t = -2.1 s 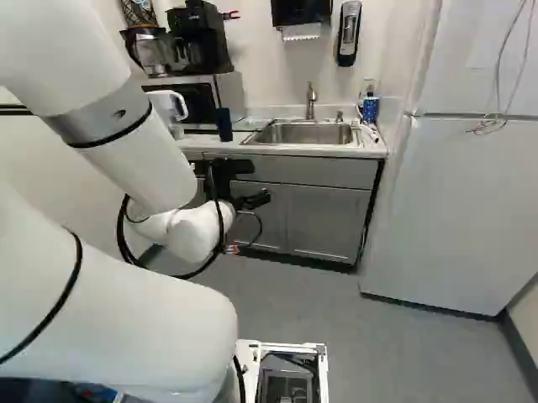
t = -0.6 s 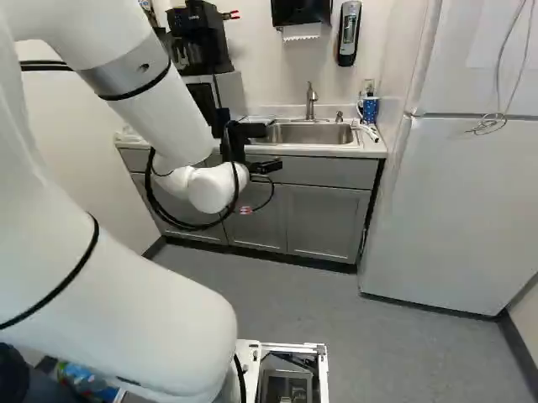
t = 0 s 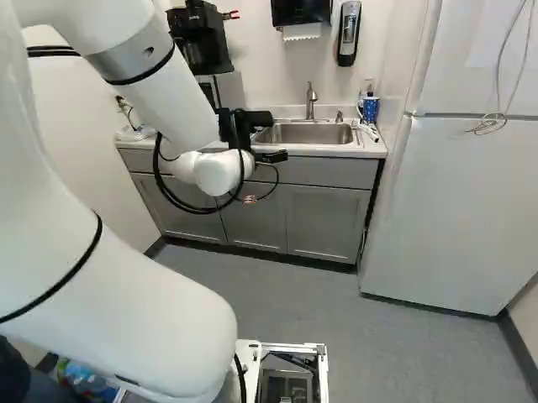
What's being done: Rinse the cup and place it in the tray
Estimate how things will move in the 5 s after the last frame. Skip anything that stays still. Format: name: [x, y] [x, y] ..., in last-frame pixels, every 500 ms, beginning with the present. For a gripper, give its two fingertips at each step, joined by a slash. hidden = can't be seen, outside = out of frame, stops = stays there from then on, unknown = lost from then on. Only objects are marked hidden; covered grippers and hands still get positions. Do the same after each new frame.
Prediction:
black two-finger gripper: [252, 153]/[287, 154] [256, 147]/[290, 149] [258, 140]/[293, 142] [259, 130]/[295, 132] [261, 121]/[296, 122] [262, 111]/[298, 112] [263, 103]/[299, 104] [264, 96]/[299, 96] [265, 89]/[300, 89] stops

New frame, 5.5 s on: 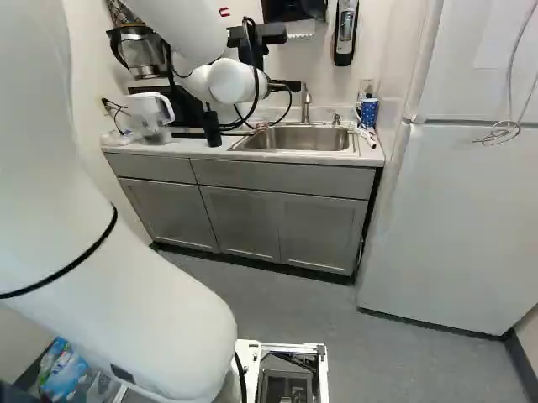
dark blue tumbler cup: [212, 128] [202, 132] [191, 134] [181, 136] [178, 137] [182, 137] [186, 138] [189, 138] [193, 140] [192, 143] [189, 147]
metal faucet handle: [305, 88] [299, 88] [292, 88] [287, 88] [290, 89] [297, 89] [302, 90] [307, 91] [317, 91] [321, 93] [323, 94]

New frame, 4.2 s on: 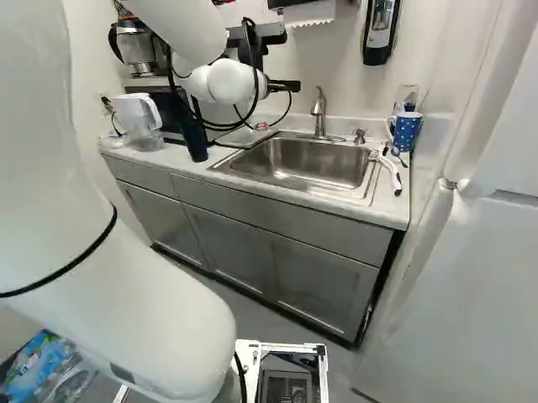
dark blue tumbler cup: [194, 140] [191, 144] [187, 148] stops
black two-finger gripper: [265, 86]/[300, 86] [265, 86]/[300, 86] [265, 86]/[300, 86] [265, 86]/[301, 86] [268, 87]/[302, 87] [273, 90]/[305, 91] [279, 92]/[310, 93] [287, 92]/[317, 94] [293, 92]/[322, 93] [297, 90]/[326, 92] [301, 86]/[329, 87]

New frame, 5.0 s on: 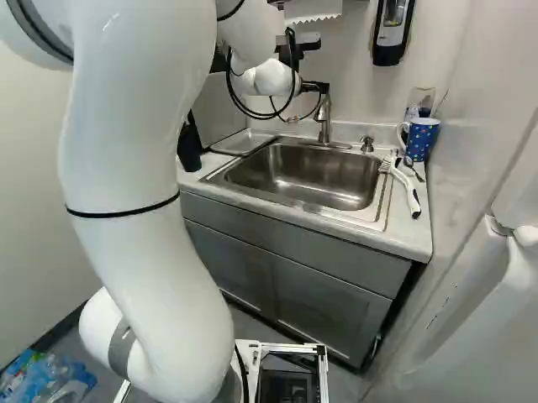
black two-finger gripper: [301, 86]/[329, 87] [302, 84]/[329, 85] [293, 84]/[322, 85] [283, 89]/[313, 91] [277, 100]/[308, 102] [273, 112]/[304, 114] [271, 127]/[303, 129] [274, 141]/[308, 144] [284, 146]/[320, 148] [293, 149]/[329, 152] [291, 149]/[327, 152]

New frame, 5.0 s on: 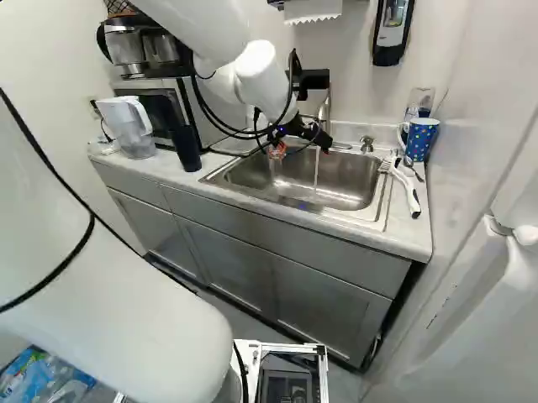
black two-finger gripper: [291, 149]/[327, 152] [277, 147]/[314, 149] [260, 148]/[297, 150] [246, 148]/[283, 150] [232, 147]/[269, 150] [218, 147]/[254, 149] [205, 147]/[239, 149] [191, 145]/[225, 148] [183, 145]/[216, 147] stops

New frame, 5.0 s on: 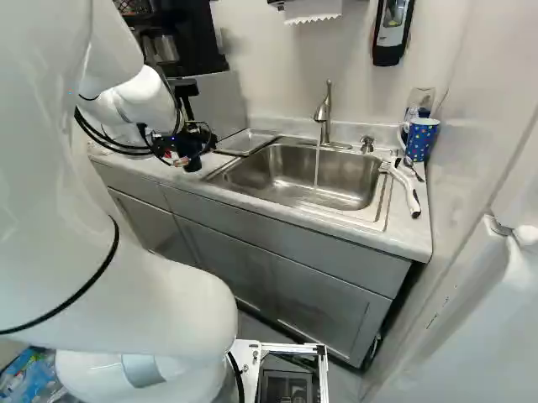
dark blue tumbler cup: [187, 149] [187, 149] [187, 149] [187, 149] [187, 149] [187, 149] [187, 148] [193, 139] [204, 127] [217, 122] [230, 120]
black two-finger gripper: [181, 144]/[214, 145] [179, 143]/[213, 145] [178, 142]/[211, 144] [177, 139]/[210, 141] [176, 136]/[210, 138] [174, 139]/[203, 140] [174, 139]/[200, 140] [180, 130]/[206, 131] [190, 120]/[216, 121] [204, 115]/[230, 117] [218, 114]/[244, 116]

